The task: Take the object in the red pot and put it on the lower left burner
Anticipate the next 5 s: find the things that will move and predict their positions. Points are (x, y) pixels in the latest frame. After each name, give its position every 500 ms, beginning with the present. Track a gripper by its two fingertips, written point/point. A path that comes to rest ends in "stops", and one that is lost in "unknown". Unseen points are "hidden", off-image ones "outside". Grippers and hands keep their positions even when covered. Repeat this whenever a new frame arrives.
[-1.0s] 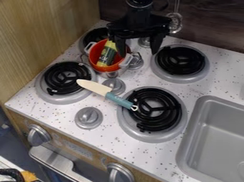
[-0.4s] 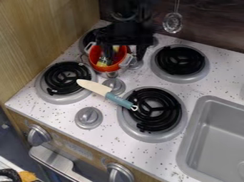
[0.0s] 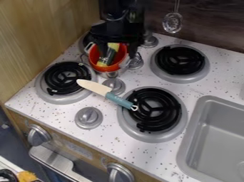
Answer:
yellow-green toy oil bottle: (109, 51) (109, 51) (109, 51) (108, 51) (108, 50) (107, 50) (106, 49) (104, 45) (94, 46) (71, 54) (63, 64)
black robot gripper: (104, 58)/(132, 59) (100, 58)/(126, 60) (96, 59)/(120, 62) (94, 60)/(115, 63) (95, 61)/(113, 63) (96, 63)/(112, 64) (95, 62)/(112, 63) (93, 59)/(112, 60) (84, 59)/(104, 59) (62, 67)/(84, 66) (53, 77)/(75, 75)

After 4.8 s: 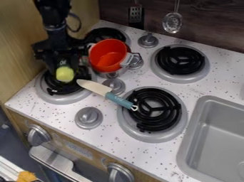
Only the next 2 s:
yellow-green toy oil bottle: (63, 61) (63, 69) (61, 73) stops
black robot gripper: (53, 74)/(75, 72) (53, 82)/(75, 80) (50, 91)/(74, 89) (49, 85)/(76, 82) (49, 81)/(77, 78)

